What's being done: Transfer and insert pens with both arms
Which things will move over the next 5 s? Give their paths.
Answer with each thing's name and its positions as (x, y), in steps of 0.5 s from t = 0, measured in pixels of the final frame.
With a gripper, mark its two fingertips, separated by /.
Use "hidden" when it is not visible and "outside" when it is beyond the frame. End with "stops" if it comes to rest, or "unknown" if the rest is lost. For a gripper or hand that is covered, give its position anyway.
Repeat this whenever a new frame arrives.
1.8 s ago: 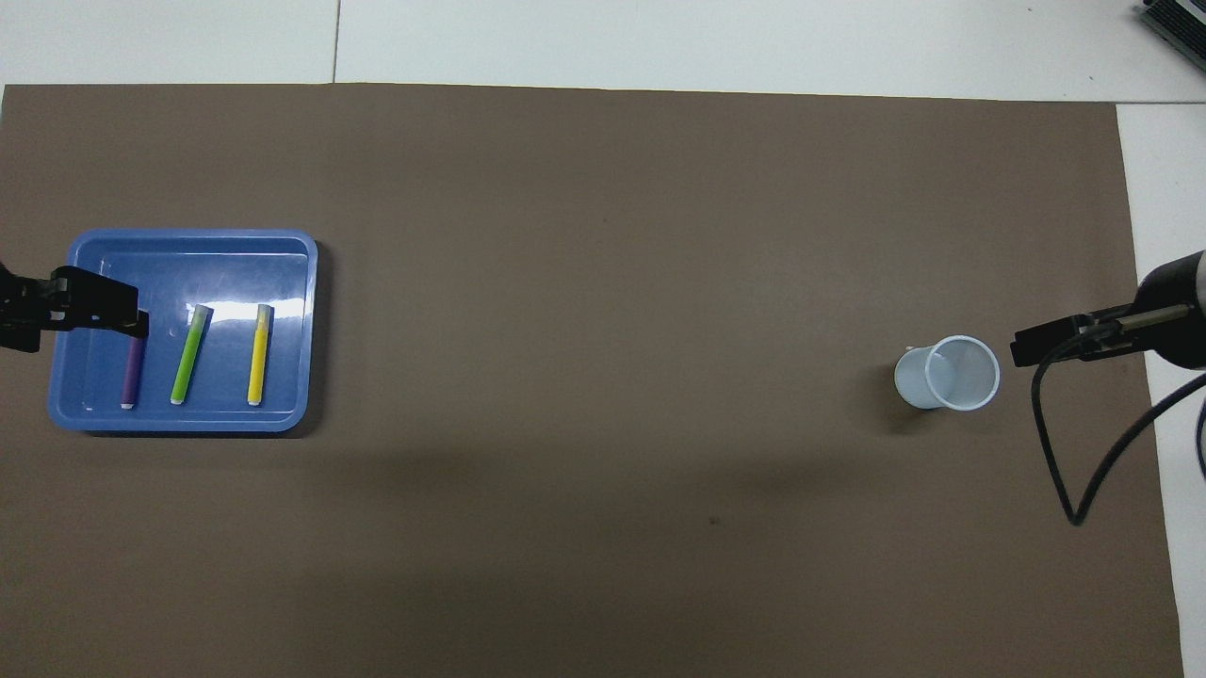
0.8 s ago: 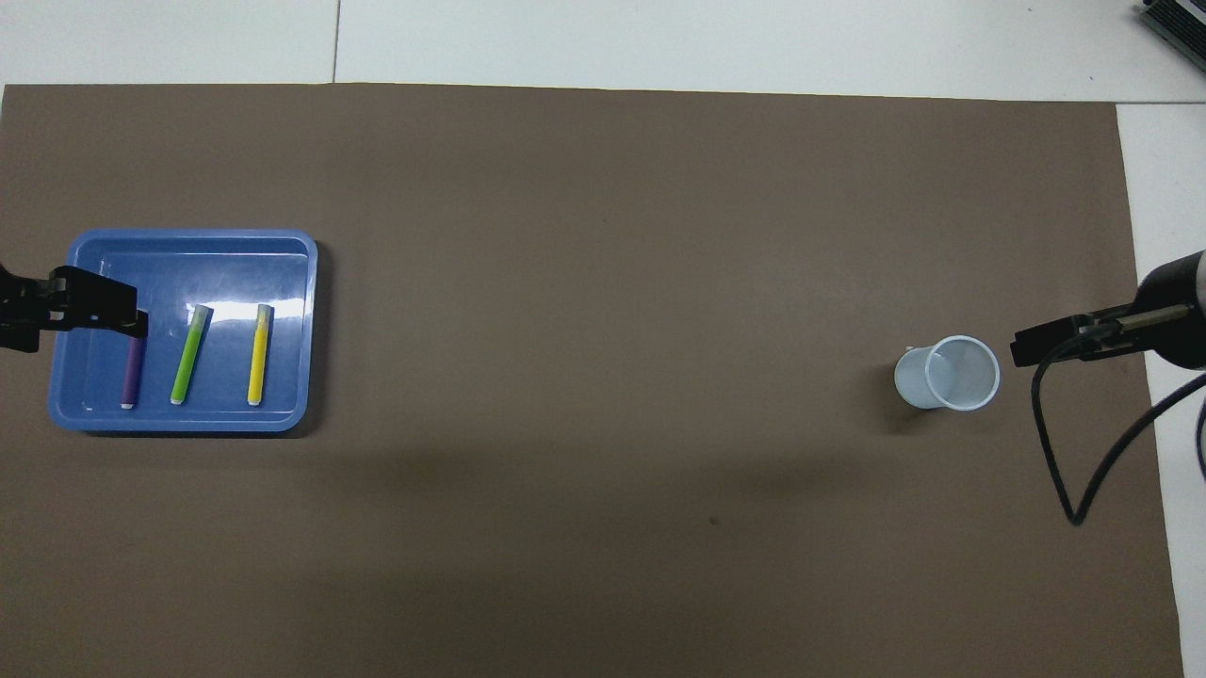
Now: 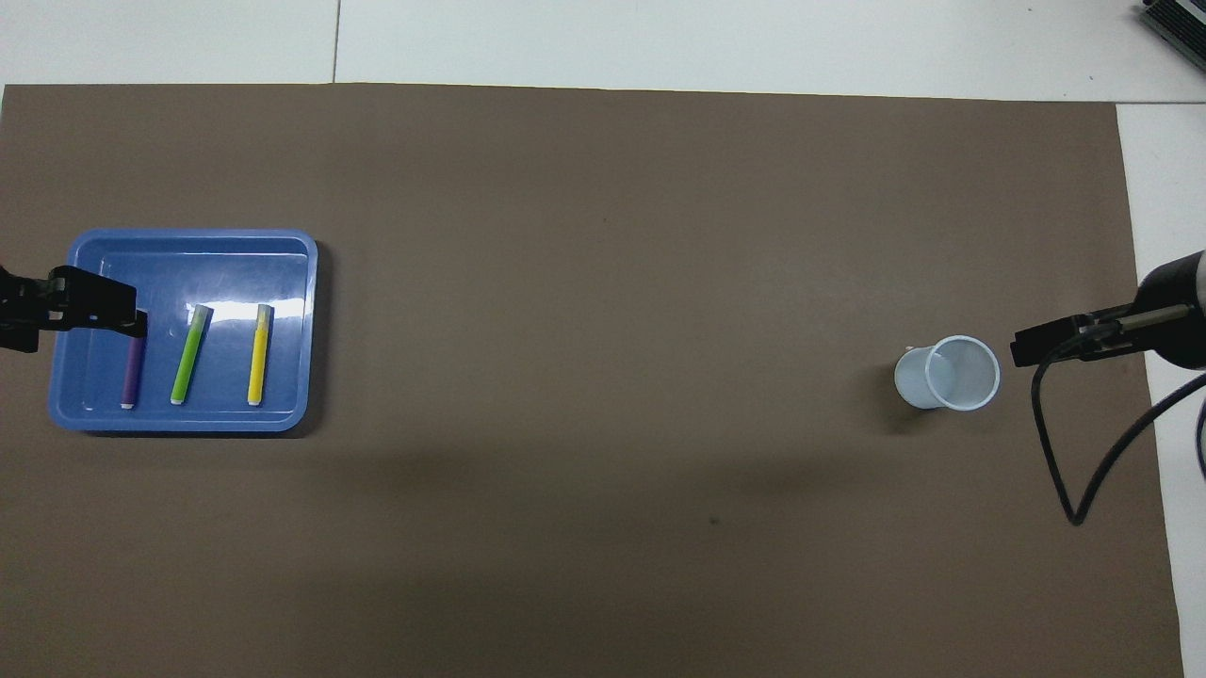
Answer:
robot's left gripper: (131, 323)/(26, 338) (132, 321)/(27, 336) (136, 318)/(32, 333) (157, 323)/(58, 338) (167, 328)/(72, 344) (165, 328)/(70, 344) (166, 328)/(71, 343) (166, 328)/(71, 343) (166, 328)/(71, 343) (169, 327)/(75, 344) (185, 323)/(98, 341)

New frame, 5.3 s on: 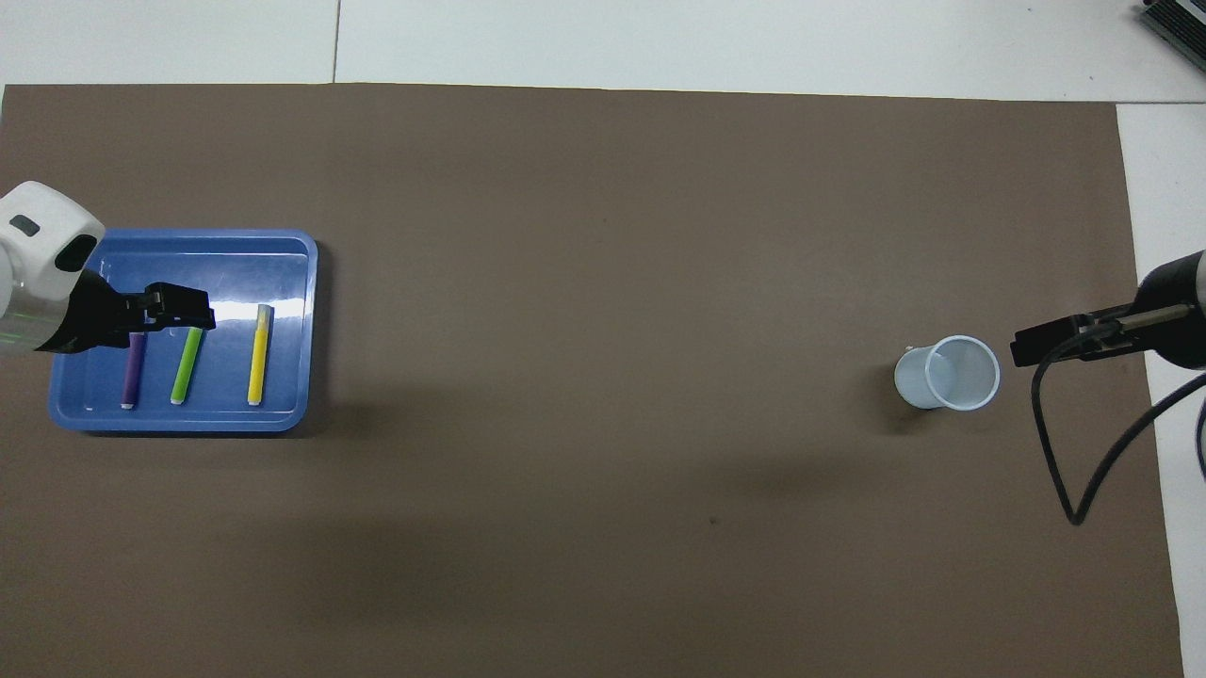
yellow pen: (260, 354) (260, 354) (260, 354) (260, 354) (260, 354) (260, 354) (261, 354) (262, 349) (264, 338) (292, 327) (349, 315)
robot's left gripper: (200, 317)/(118, 335) (224, 313)/(150, 330) (241, 306)/(172, 321) (262, 306)/(197, 318) (278, 325)/(215, 337) (268, 337)/(235, 343) (262, 336)/(251, 338) (266, 336)/(254, 338) (261, 318)/(249, 322) (283, 303)/(272, 312) (343, 298)/(336, 311)
robot's right gripper: (1117, 340)/(1019, 354) (1114, 340)/(1016, 354) (1113, 340)/(1015, 355) (1101, 338)/(1005, 353) (1081, 326)/(986, 343) (1045, 336)/(955, 346) (962, 336)/(879, 319) (871, 333)/(801, 295) (799, 340)/(742, 283) (730, 343)/(685, 275) (689, 333)/(653, 259)

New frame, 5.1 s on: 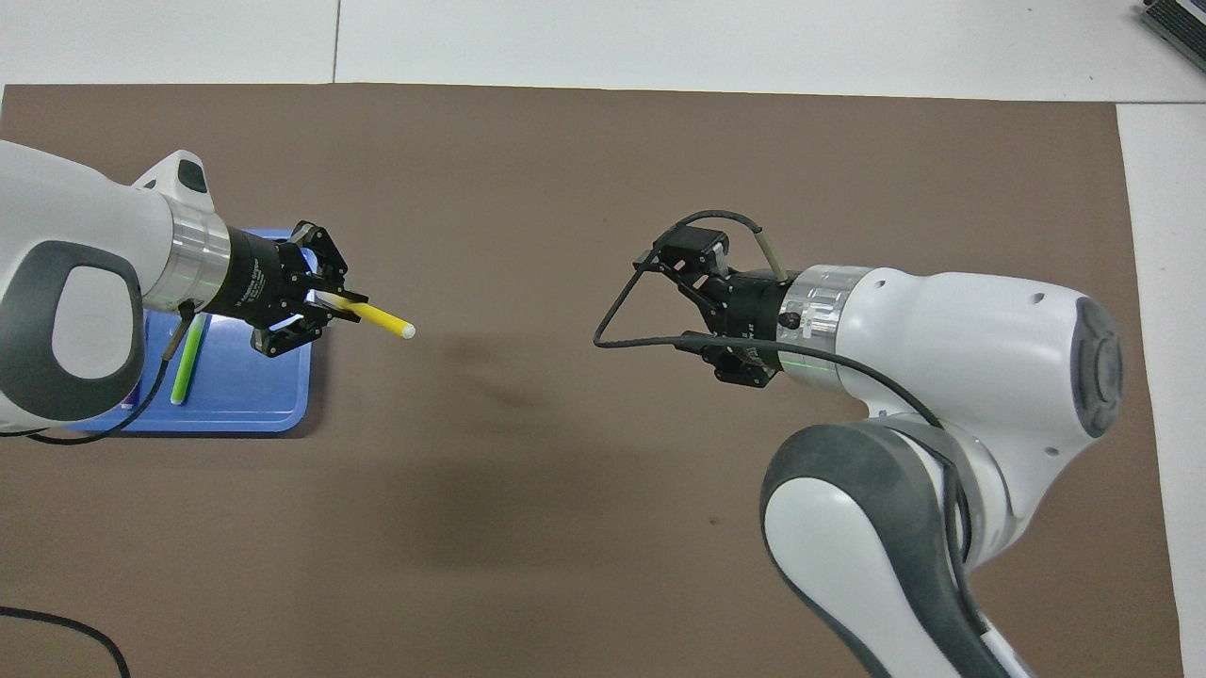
yellow pen: (366, 313) (431, 307) (452, 309) (464, 323) (469, 326) (469, 326) (469, 326) (466, 324) (465, 322) (465, 321) (496, 334)
robot's left gripper: (356, 297)/(350, 311) (422, 296)/(421, 311) (442, 300)/(444, 316) (456, 310)/(458, 326) (465, 315)/(466, 331) (465, 315)/(466, 331) (465, 315)/(466, 331) (464, 314)/(465, 330) (461, 312)/(463, 328) (461, 303)/(463, 346) (455, 313)/(451, 374)
robot's right gripper: (677, 337)/(639, 264) (589, 375)/(542, 308) (548, 387)/(505, 325) (534, 371)/(493, 310) (528, 360)/(491, 305) (516, 346)/(495, 314) (523, 340)/(501, 306) (513, 329)/(500, 308) (511, 324)/(504, 310) (514, 317)/(507, 302) (532, 329)/(523, 316)

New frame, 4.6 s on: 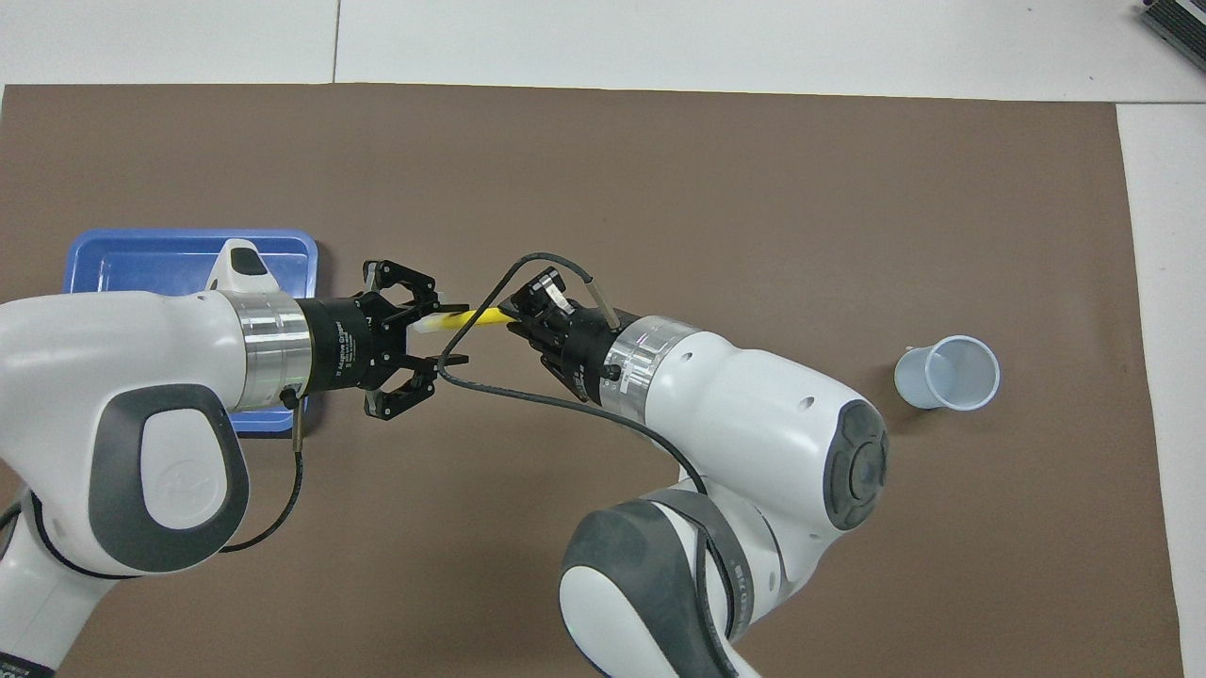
yellow pen: (465, 320) (506, 339) (612, 361) (801, 379) hidden hidden hidden (950, 367) (946, 373) stops
robot's left gripper: (458, 306)/(458, 352) (453, 313)/(449, 378) (422, 328)/(406, 395) (335, 373)/(290, 415) (228, 390)/(168, 405) (183, 381)/(121, 381) (187, 366)/(135, 363) (200, 354)/(150, 351) (209, 343)/(161, 340) (202, 338)/(173, 336) (194, 337)/(182, 336)
robot's right gripper: (513, 319)/(505, 305) (547, 329)/(537, 317) (639, 340)/(625, 333) (817, 350)/(802, 352) (958, 354)/(942, 363) (1010, 340)/(998, 350) (990, 342)/(977, 351) (977, 341)/(959, 353) (977, 321)/(912, 361) (912, 338)/(839, 350) (844, 364)/(775, 343)

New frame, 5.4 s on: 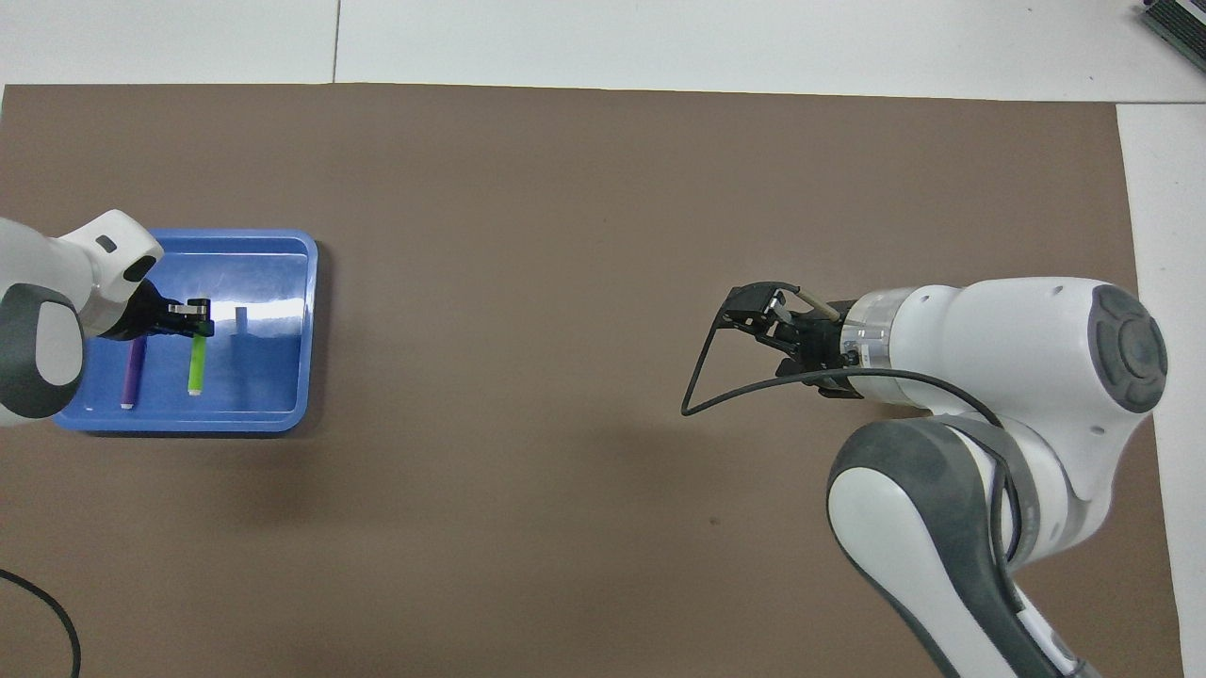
green pen: (198, 348) (240, 329) (297, 312) (350, 314) (393, 324) (424, 325) (439, 334) stops
robot's left gripper: (202, 325)/(190, 326) (236, 305)/(225, 311) (298, 294)/(289, 305) (339, 288)/(336, 302) (383, 316)/(383, 332) (424, 318)/(427, 334) stops
robot's right gripper: (774, 367)/(718, 320) (727, 359)/(683, 299) (685, 346)/(646, 284) (634, 355)/(597, 291) (568, 370)/(531, 303) (500, 391)/(457, 325) (492, 370)/(456, 314) (488, 359)/(461, 316) (494, 345)/(474, 310) (488, 332)/(475, 310) (486, 328)/(478, 315)

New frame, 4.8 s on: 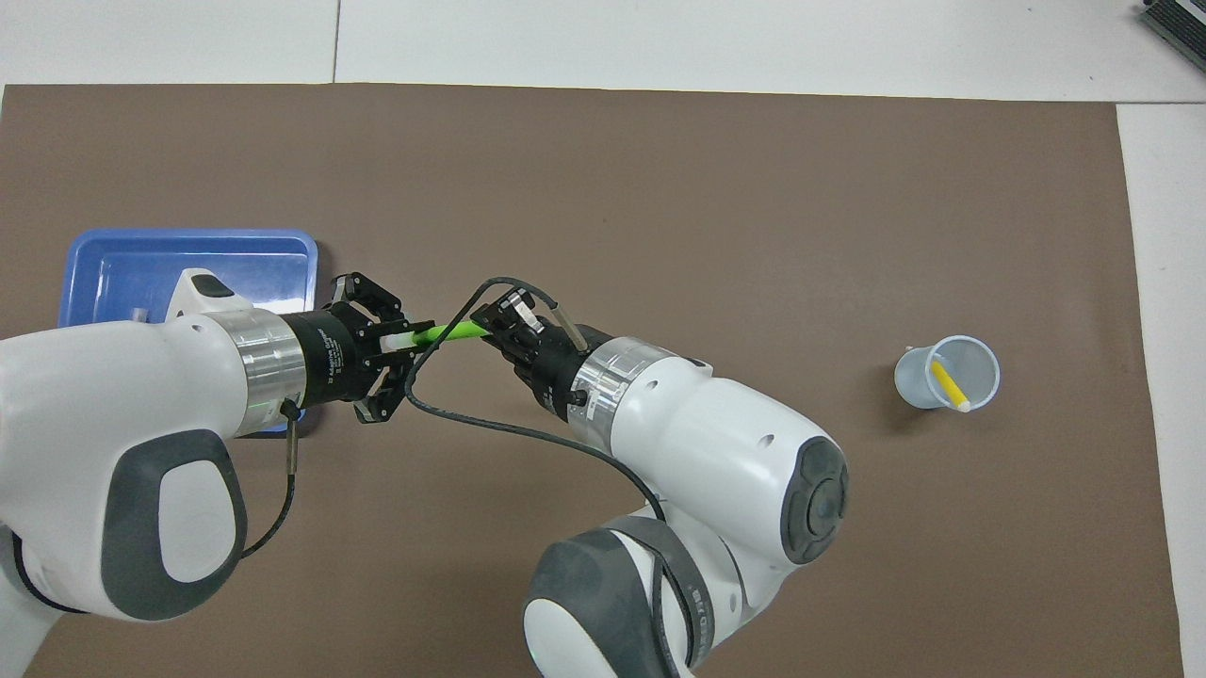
green pen: (435, 335) (437, 333) (521, 359) (665, 386) (833, 412) hidden hidden hidden hidden hidden hidden
robot's left gripper: (424, 324)/(427, 340) (417, 309)/(427, 355) (415, 316)/(415, 372) (304, 373)/(273, 412) (207, 402)/(160, 421) (126, 401)/(76, 408) (131, 373)/(84, 377) (135, 358)/(90, 359) (147, 354)/(103, 354) (141, 348)/(121, 348) (139, 348)/(126, 348)
robot's right gripper: (486, 328)/(478, 315) (487, 328)/(479, 315) (542, 342)/(531, 333) (672, 366)/(658, 364) (874, 379)/(860, 387) (930, 341)/(918, 353) (950, 333)/(939, 345) (962, 340)/(940, 363) (946, 331)/(885, 371) (866, 362)/(796, 366) (798, 389)/(731, 367)

